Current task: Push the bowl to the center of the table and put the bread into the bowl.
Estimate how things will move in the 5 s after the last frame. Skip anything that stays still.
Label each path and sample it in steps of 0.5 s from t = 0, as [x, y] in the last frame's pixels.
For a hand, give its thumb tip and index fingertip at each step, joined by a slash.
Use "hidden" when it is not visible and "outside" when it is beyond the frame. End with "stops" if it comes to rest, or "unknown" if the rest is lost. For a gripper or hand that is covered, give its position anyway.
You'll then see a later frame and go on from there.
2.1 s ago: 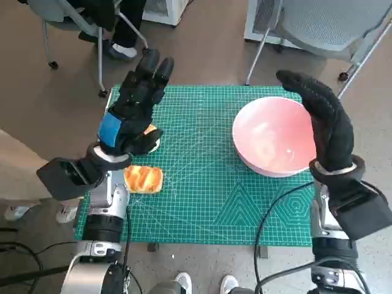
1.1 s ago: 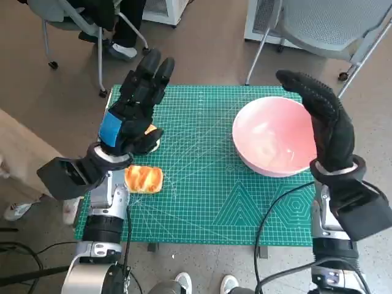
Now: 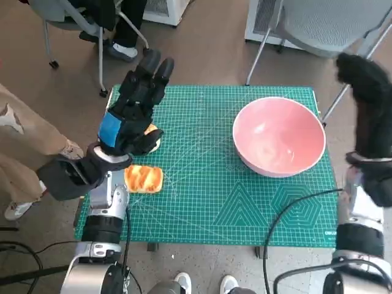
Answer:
left robot hand: [161, 132]/[170, 61] [162, 132]/[171, 61] [160, 134]/[169, 62] [157, 136]/[166, 63] [153, 137]/[161, 64] [150, 137]/[156, 64] [147, 138]/[153, 63] [145, 138]/[149, 63] [143, 139]/[147, 63] stops
right robot hand: [377, 80]/[339, 58] [390, 77]/[352, 50] [390, 79]/[351, 59] [389, 76]/[344, 68] [382, 82]/[339, 78] [377, 86]/[340, 81] [373, 89]/[338, 88] [368, 93]/[336, 93] [364, 97]/[333, 97] [360, 99]/[331, 100] [354, 100]/[326, 101]
human hand on the left: outside outside outside outside [7, 115]/[11, 124] [20, 112]/[24, 122] [28, 105]/[32, 116] [37, 92]/[40, 104] [43, 84]/[46, 96] [47, 83]/[49, 95] [50, 85]/[52, 97]
human hand on the right: outside [4, 56]/[9, 62] [14, 52]/[22, 59] [23, 48]/[32, 56] [42, 41]/[50, 48] [66, 37]/[72, 46] [84, 36]/[90, 44] [100, 33]/[104, 41] [111, 31]/[114, 39] [114, 32]/[117, 39] [118, 34]/[121, 41]

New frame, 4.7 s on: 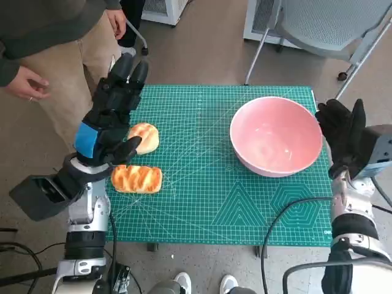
pink bowl: [276, 137] [271, 137] [262, 138] [251, 139] [244, 140] [239, 141] [235, 142] stops
left robot hand: [140, 139]/[145, 63] [140, 139]/[145, 64] [140, 138]/[145, 64] [140, 138]/[146, 64] [140, 138]/[146, 64] [140, 138]/[145, 64] [140, 138]/[145, 64] [139, 140]/[144, 66] [138, 144]/[140, 69] [142, 154]/[137, 78] [143, 184]/[142, 110]
right robot hand: [359, 100]/[330, 101] [351, 100]/[323, 101] [340, 99]/[312, 100] [327, 97]/[301, 97] [319, 95]/[293, 95] [313, 93]/[287, 93] [307, 90]/[281, 92] [319, 79]/[282, 71] [323, 77]/[277, 58] [311, 89]/[261, 64] [309, 89]/[259, 65]
human hand on the left: [48, 83]/[50, 95] [52, 86]/[54, 98] [55, 89]/[57, 99] [57, 89]/[59, 100] [58, 88]/[60, 99] [58, 88]/[60, 98] stops
human hand on the right: [116, 32]/[118, 39] [120, 35]/[123, 42] [125, 37]/[128, 44] [128, 38]/[131, 45] stops

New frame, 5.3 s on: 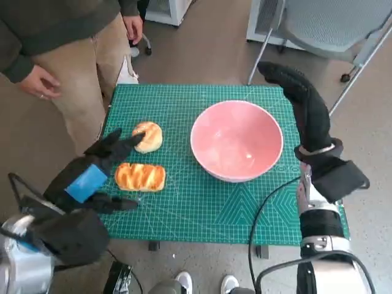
round bread bun: [144, 138] [144, 138] [144, 138] [144, 138] [144, 138] [144, 138] [144, 138] [144, 138] [141, 138] [132, 138] [130, 138]
left robot hand: [137, 204]/[144, 135] [136, 213]/[151, 151] [137, 207]/[152, 149] [138, 201]/[154, 146] [139, 199]/[155, 146] [140, 197]/[155, 146] [142, 196]/[156, 147] [143, 194]/[156, 148] [144, 192]/[157, 153] [144, 189]/[159, 162] [144, 187]/[159, 163]
right robot hand: [309, 89]/[259, 65] [306, 90]/[256, 67] [309, 89]/[257, 66] [313, 88]/[258, 64] [314, 90]/[259, 66] [316, 91]/[261, 67] [317, 91]/[261, 68] [318, 90]/[262, 67] [319, 90]/[262, 67] stops

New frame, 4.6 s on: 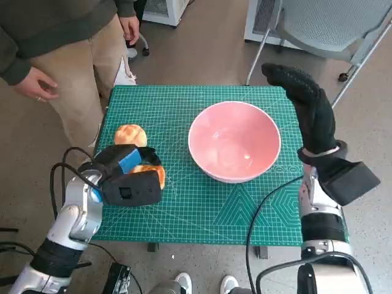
long ridged bread: [140, 178] [140, 176] [141, 175] [142, 171] [145, 162] [147, 158] [141, 171] [136, 189] [153, 187] [152, 191] [154, 187]
left robot hand: [144, 189]/[159, 164] [144, 186]/[159, 163] [144, 184]/[158, 162] [145, 180]/[158, 159] [147, 172]/[161, 150] [150, 160]/[164, 139] [153, 146]/[168, 130] [156, 136]/[172, 124] [160, 136]/[175, 124] [145, 168]/[162, 121] [143, 187]/[159, 129]
human hand on the left: [56, 85]/[58, 96] [57, 85]/[59, 96] [57, 85]/[59, 96] [58, 85]/[59, 96] [63, 92]/[65, 101] [85, 98]/[87, 108] [100, 100]/[103, 115] [103, 99]/[107, 120] [102, 100]/[107, 119] [110, 112]/[112, 124] [116, 111]/[121, 124]
human hand on the right: [127, 37]/[130, 44] [128, 37]/[131, 44] [128, 37]/[131, 44] [128, 37]/[131, 44] [129, 37]/[132, 43] [129, 33]/[132, 40] [128, 28]/[131, 35] stops

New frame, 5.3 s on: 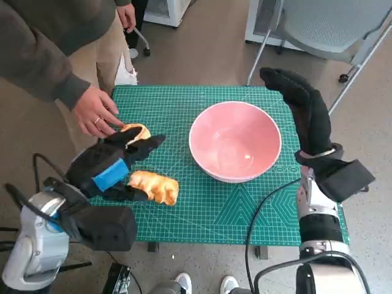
long ridged bread: [154, 187] [154, 187] [154, 187] [154, 187] [153, 187] [152, 183] [151, 178] [146, 151] [158, 111] [191, 101] [218, 104]
left robot hand: [146, 197]/[164, 137] [152, 204]/[171, 150] [156, 209]/[179, 158] [157, 206]/[178, 161] [156, 202]/[177, 166] [154, 196]/[173, 174] [153, 191]/[172, 169] [150, 168]/[169, 139] [162, 130]/[180, 98] [191, 121]/[213, 90] [217, 121]/[239, 94]
human hand on the left: [117, 112]/[124, 126] [113, 107]/[119, 120] [99, 99]/[99, 110] [94, 81]/[95, 88] [87, 68]/[89, 73] [76, 76]/[78, 86] [70, 85]/[70, 94] [67, 88]/[67, 96] stops
human hand on the right: [126, 26]/[129, 32] [125, 26]/[128, 32] [126, 29]/[129, 36] [126, 33]/[129, 40] stops

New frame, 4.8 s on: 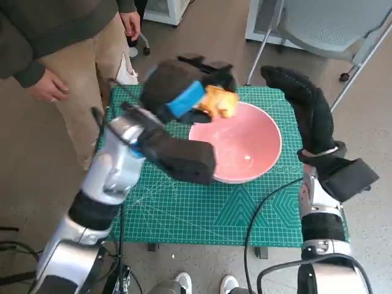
long ridged bread: [212, 100] [228, 109] [228, 109] [237, 133] [241, 151] [228, 143] stops
left robot hand: [210, 119]/[233, 90] [227, 125]/[249, 101] [227, 125]/[249, 101] [228, 129]/[254, 96] [220, 133]/[247, 88] [170, 137]/[193, 72] [120, 147]/[129, 77] [126, 157]/[137, 90] [132, 152]/[142, 92] [137, 147]/[147, 93] [140, 140]/[146, 92]
right robot hand: [318, 89]/[263, 70] [323, 94]/[266, 72] [327, 94]/[270, 70] [326, 95]/[270, 71] [325, 96]/[270, 72] [321, 96]/[267, 73] [308, 97]/[255, 75] [303, 94]/[249, 75] [304, 93]/[251, 76] [307, 93]/[253, 76] [313, 93]/[257, 75]
human hand on the right: [129, 34]/[133, 40] [127, 34]/[130, 40] [127, 34]/[130, 40] [129, 34]/[132, 40] [129, 34]/[132, 40] [125, 35]/[128, 41] [138, 33]/[141, 40] [130, 36]/[133, 42] stops

